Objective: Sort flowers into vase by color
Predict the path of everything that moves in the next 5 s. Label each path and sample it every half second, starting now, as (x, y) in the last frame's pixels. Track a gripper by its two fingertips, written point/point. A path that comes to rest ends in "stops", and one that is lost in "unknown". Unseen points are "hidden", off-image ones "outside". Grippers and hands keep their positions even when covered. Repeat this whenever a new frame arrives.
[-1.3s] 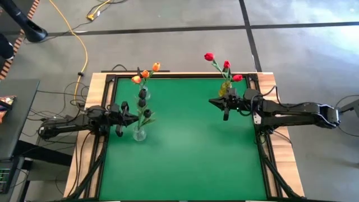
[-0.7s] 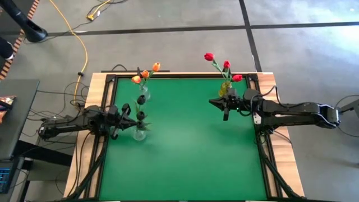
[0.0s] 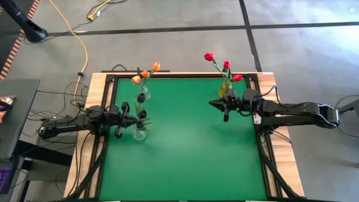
robot's right gripper: (209, 102)/(209, 102) (209, 103)/(209, 102) (209, 106)/(210, 106) (211, 111)/(211, 110) (218, 114)/(218, 114) (221, 116)/(221, 115) stops

